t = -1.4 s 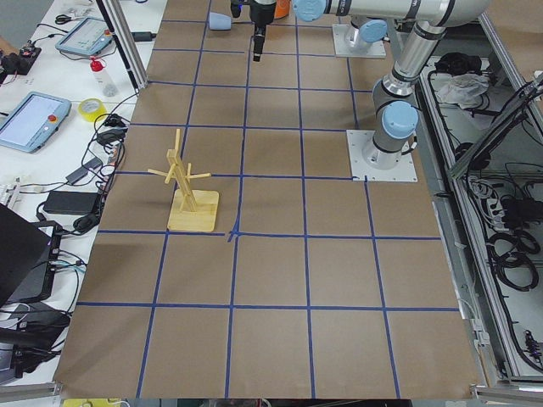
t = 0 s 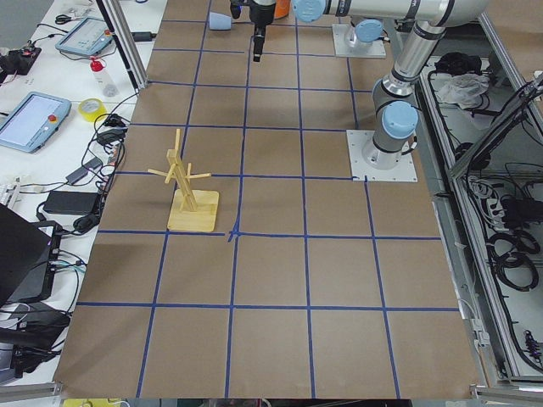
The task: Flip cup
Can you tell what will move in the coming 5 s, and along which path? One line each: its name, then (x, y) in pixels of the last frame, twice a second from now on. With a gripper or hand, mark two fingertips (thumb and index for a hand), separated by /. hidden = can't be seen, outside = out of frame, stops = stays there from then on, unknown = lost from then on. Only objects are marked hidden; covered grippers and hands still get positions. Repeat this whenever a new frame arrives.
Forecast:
light blue cup: (220, 21) (220, 21) (220, 21) (220, 21) (220, 21) (220, 21) (220, 21) (220, 21) (220, 23) (219, 28) (220, 39)
robot's right gripper: outside outside outside outside (227, 6)/outside (223, 20)/(226, 10) (222, 28)/(224, 18) (222, 30)/(224, 19) (221, 28)/(223, 19) (222, 26)/(220, 16) (228, 50)/(220, 40)

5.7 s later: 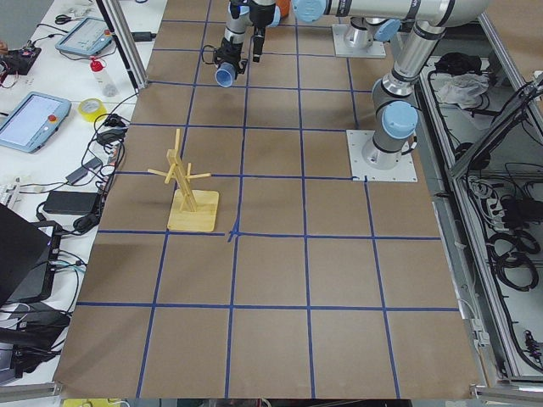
light blue cup: (226, 75) (230, 82) (233, 89) (237, 96) (235, 98) (233, 100) (235, 100) (238, 101) hidden hidden hidden
operator's hand: (2, 53)/(7, 49) (2, 54)/(7, 49) (2, 54)/(7, 50) (2, 54)/(8, 50) outside outside outside (7, 56)/(15, 53) stops
robot's left gripper: (256, 62)/(257, 46) (256, 62)/(257, 45) (256, 62)/(257, 46) (256, 62)/(258, 46) (257, 63)/(259, 46) (261, 64)/(262, 47) (259, 72)/(258, 53) (249, 86)/(248, 65) (243, 100)/(245, 79) (237, 105)/(238, 84) (238, 98)/(236, 79)
robot's right gripper: (237, 80)/(222, 74) (243, 90)/(227, 87) (246, 96)/(230, 94) (247, 99)/(231, 97) (245, 99)/(228, 96) (241, 90)/(221, 85) (227, 43)/(211, 32) (232, 19)/(225, 8) (244, 2)/outside (246, 0)/outside outside

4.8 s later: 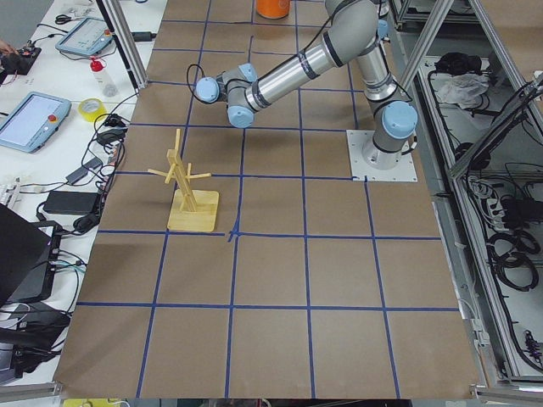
light blue cup: hidden hidden hidden hidden (208, 115) (207, 124) (206, 133) stops
robot's left gripper: (238, 102)/(237, 81) (236, 88)/(235, 81) (234, 81)/(234, 80) (223, 87)/(223, 86) (209, 105)/(209, 104) (205, 121)/(206, 120) (209, 126)/(209, 125) (204, 114)/(211, 102) (217, 73)/(227, 59) (242, 61)/(248, 46) (252, 60)/(257, 45)

